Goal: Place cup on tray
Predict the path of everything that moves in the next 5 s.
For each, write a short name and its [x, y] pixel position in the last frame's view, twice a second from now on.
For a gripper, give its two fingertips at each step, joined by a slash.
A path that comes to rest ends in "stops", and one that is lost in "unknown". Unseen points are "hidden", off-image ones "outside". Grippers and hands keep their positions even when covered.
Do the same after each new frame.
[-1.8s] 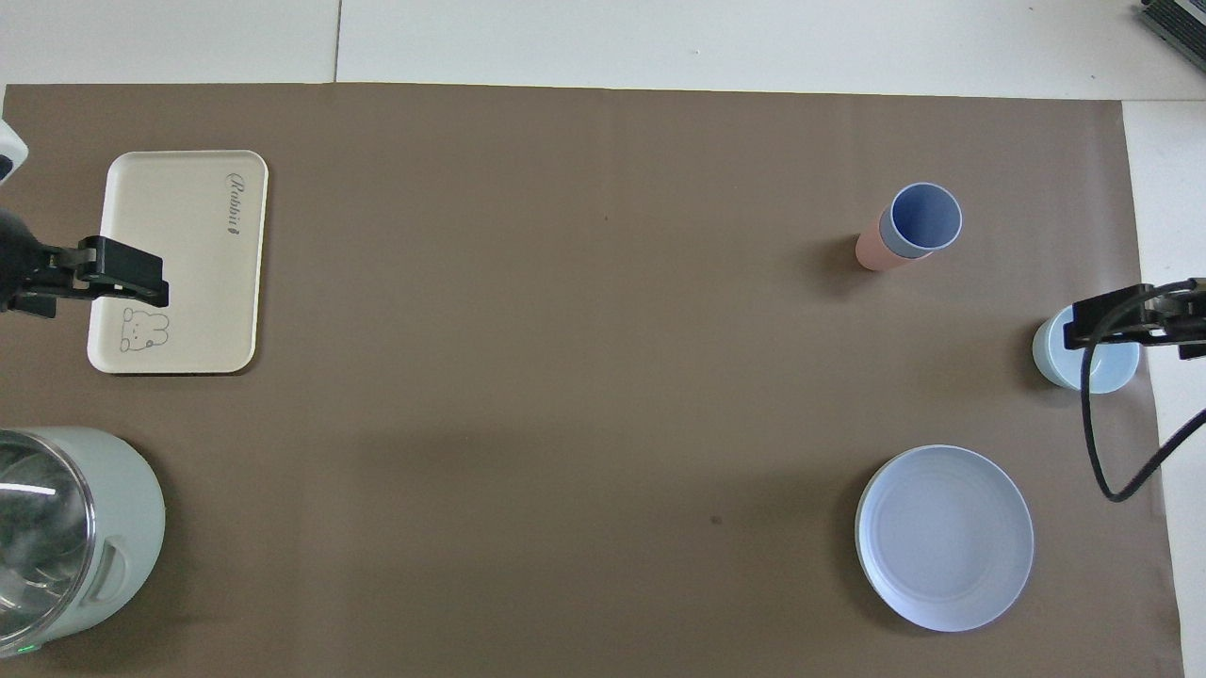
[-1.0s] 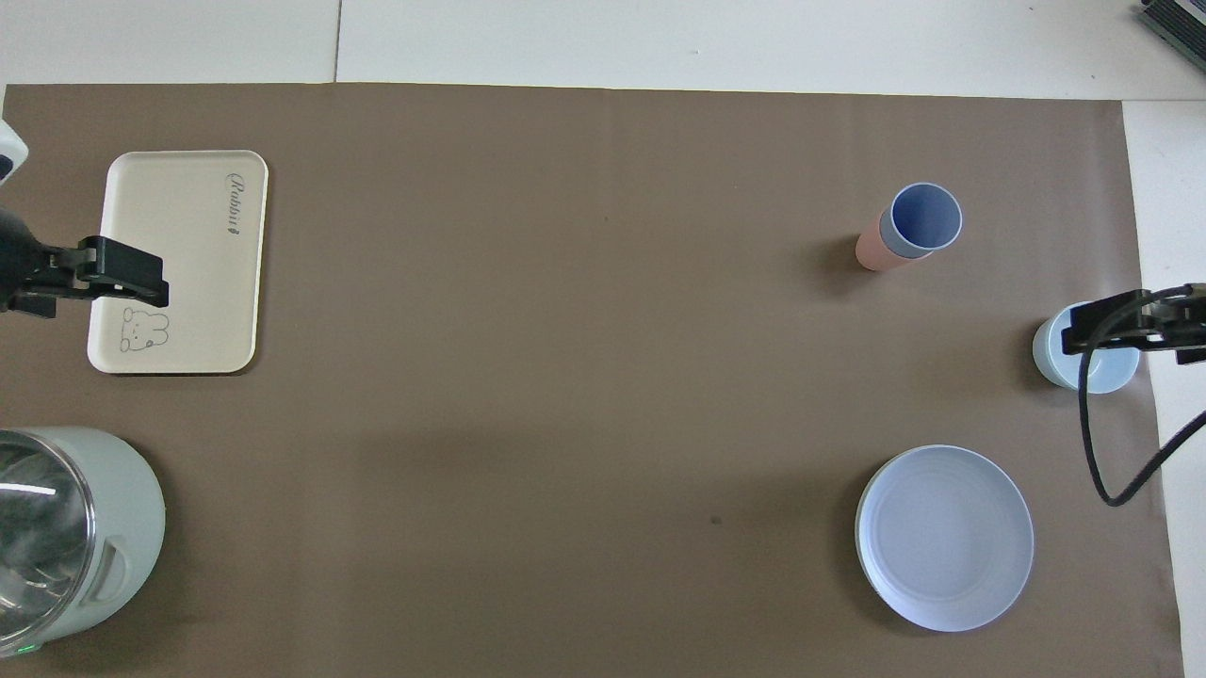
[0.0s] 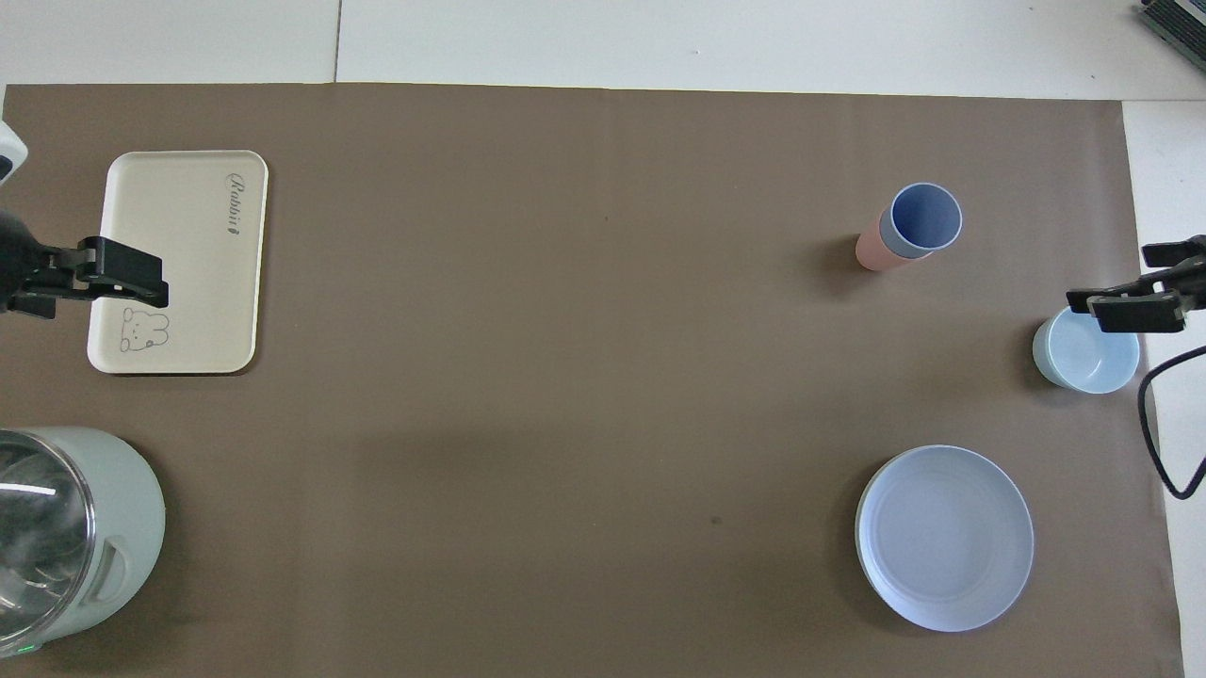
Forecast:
blue ribbed cup: [912, 226] [912, 226] [912, 226] [912, 226] [912, 225] [911, 223] [908, 222] [908, 221] [911, 217] [920, 195] [905, 163]
pink cup: [897, 237] [897, 237] [897, 237] [897, 237] [897, 237] [895, 236] [891, 235] [891, 234] [894, 231] [902, 217] [890, 205]
robot's left gripper: [157, 294]/[50, 305] [157, 294]/[50, 306] [157, 294]/[50, 306] [157, 294]/[50, 306] [157, 294]/[50, 306] [157, 294]/[50, 306] [157, 294]/[50, 306] [158, 294]/[51, 306] [158, 294]/[51, 306] [165, 281]/[58, 291] [211, 271]/[113, 284]
robot's right gripper: [1148, 256]/[1076, 297] [1084, 232]/[1039, 285] [1012, 227]/[978, 278] [967, 235]/[937, 284] [929, 219]/[898, 268] [921, 209]/[887, 257] [914, 208]/[880, 255] [902, 206]/[867, 253] [901, 206]/[870, 246] [919, 185]/[885, 225] [909, 168]/[865, 202]

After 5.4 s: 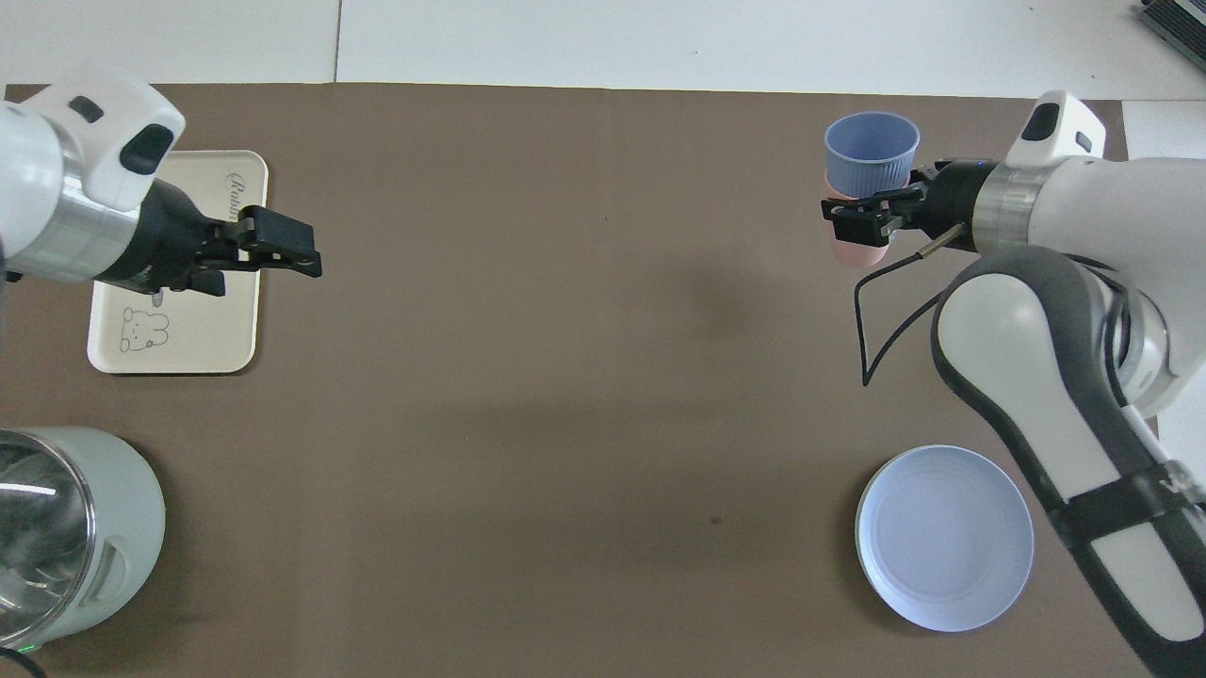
blue ribbed cup: [869, 160] [784, 203] [728, 243] [719, 252] [721, 249] [716, 239] [633, 200] [429, 138] [213, 128] [135, 184] [118, 226]
pink cup: [863, 215] [798, 257] [757, 286] [750, 293] [750, 291] [750, 289] [750, 286] [784, 258] [881, 203] [907, 200] [911, 220]
robot's left gripper: [313, 264]/[223, 283] [522, 203]/[457, 247] [645, 162]/[600, 214] [679, 210]/[637, 251] [708, 259]/[685, 278] [691, 261]/[686, 265] [629, 218]/[625, 222] [392, 140]/[388, 145] [160, 123]/[155, 126] [26, 204]/[21, 206] [81, 232]/[77, 233]
robot's right gripper: [883, 179]/[826, 207] [817, 218]/[755, 248] [773, 245]/[717, 290] [766, 250]/[710, 297] [766, 250]/[711, 297] [767, 249]/[712, 296] [764, 249]/[710, 296] [794, 230]/[736, 276] [906, 169]/[852, 211] [918, 162]/[879, 198] [916, 200]/[880, 239]

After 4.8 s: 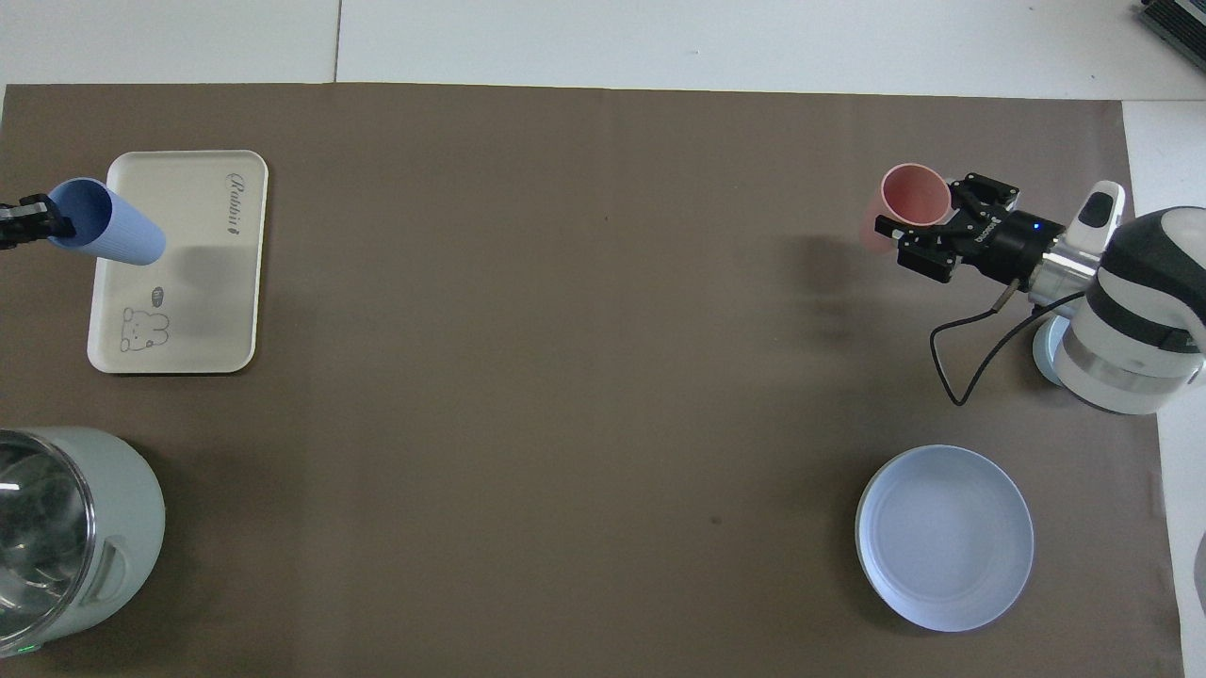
blue ribbed cup: [107, 222] [132, 232] [141, 241] stops
pink cup: [908, 205] [916, 241] [904, 247] stops
robot's left gripper: [61, 224]/[56, 226] [90, 234]/[85, 235] [104, 206]/[48, 227] [148, 193]/[67, 206] [195, 211]/[98, 219] [198, 282]/[83, 280] [192, 281]/[82, 284] [195, 287]/[92, 294] [205, 291]/[102, 295] [199, 290]/[95, 295] [193, 286]/[88, 292]
robot's right gripper: [914, 182]/[876, 219] [923, 215]/[890, 257] [912, 222]/[881, 263] [921, 223]/[883, 270] [942, 199]/[901, 242] [1000, 189]/[952, 227] [1031, 209]/[958, 236] [1120, 302]/[1024, 302] [1165, 334]/[1060, 328] [1158, 342]/[1053, 337] [1165, 342]/[1059, 338]

